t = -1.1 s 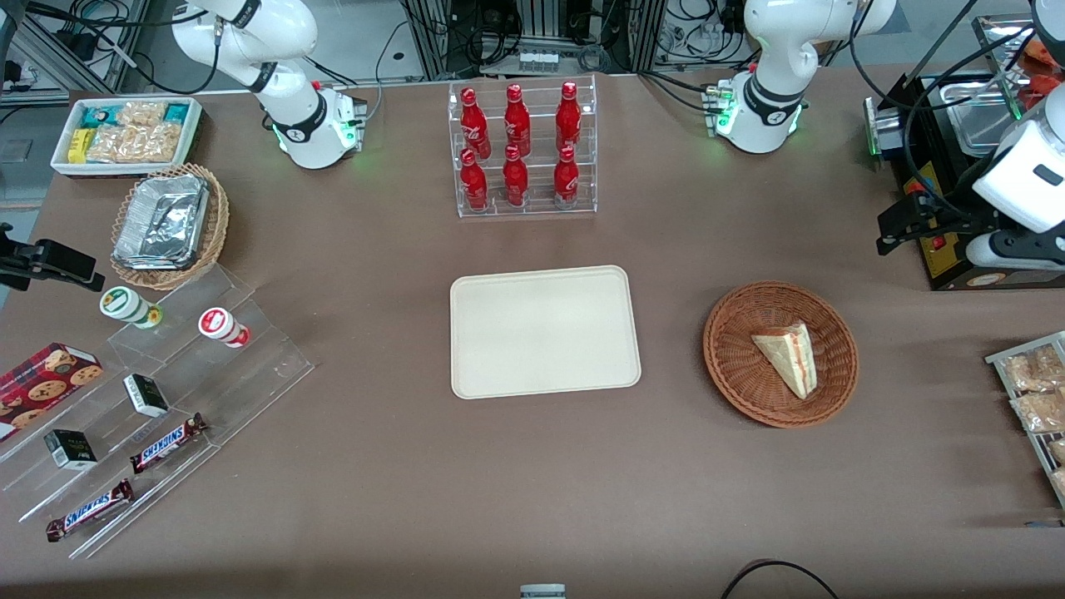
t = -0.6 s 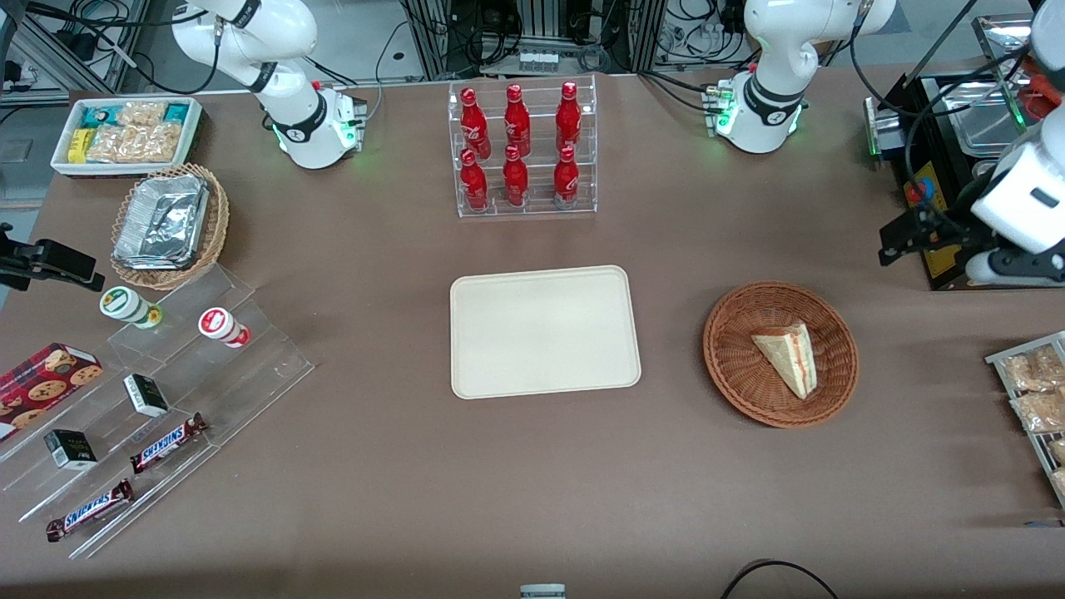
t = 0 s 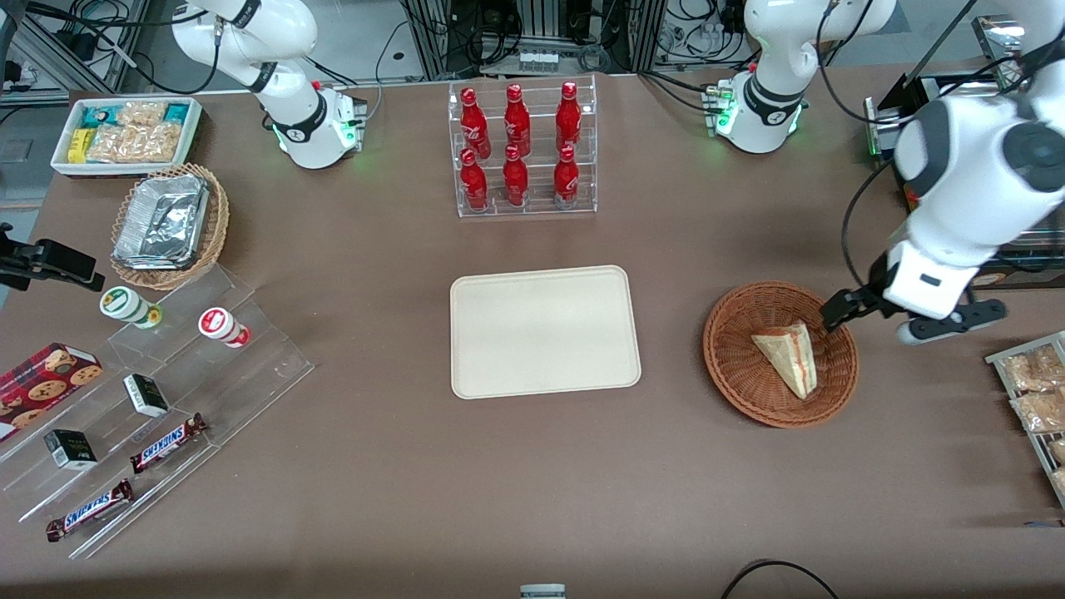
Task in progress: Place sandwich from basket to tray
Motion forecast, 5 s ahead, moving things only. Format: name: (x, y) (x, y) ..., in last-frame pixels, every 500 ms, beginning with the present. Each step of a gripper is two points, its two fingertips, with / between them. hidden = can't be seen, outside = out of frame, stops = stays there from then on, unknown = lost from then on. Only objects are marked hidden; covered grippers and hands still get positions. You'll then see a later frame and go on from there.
triangular sandwich: (789, 358) (789, 358) (790, 360) (784, 362) (709, 352) (634, 341) (560, 331) (541, 332) stops
gripper: (828, 328)/(879, 313) (793, 334)/(831, 312) (773, 348)/(807, 327) (786, 353)/(801, 343) (770, 333)/(777, 330) (625, 315)/(633, 313) (555, 310)/(563, 310) (536, 316)/(544, 316) (520, 318)/(550, 316) (562, 315)/(615, 301) (668, 305)/(726, 286)

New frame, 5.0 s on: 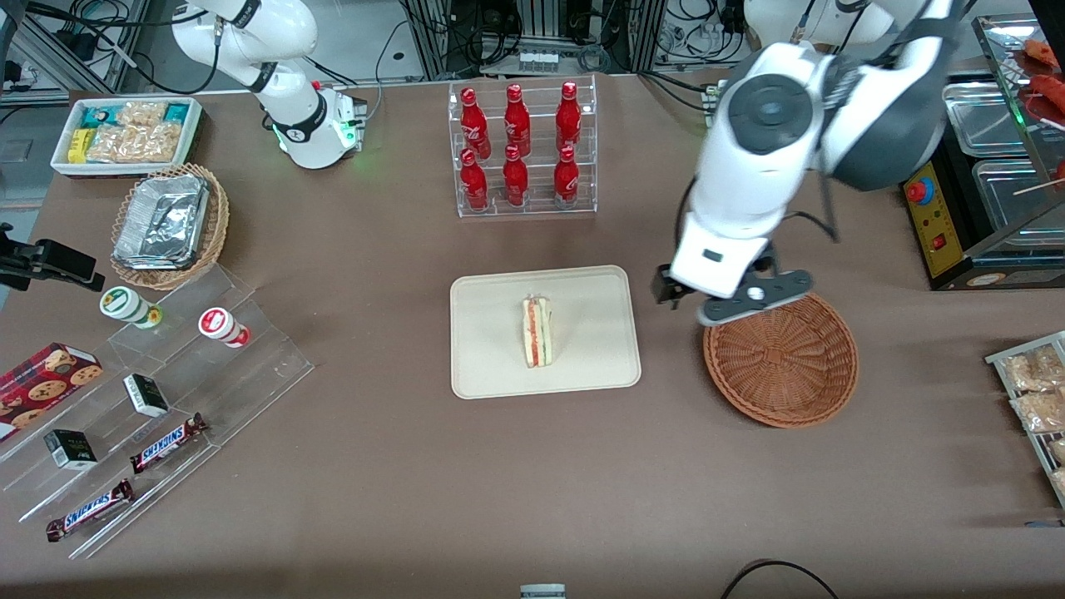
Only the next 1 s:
gripper: (674, 304)/(732, 285) (798, 273)/(865, 264) (919, 228)/(989, 230)

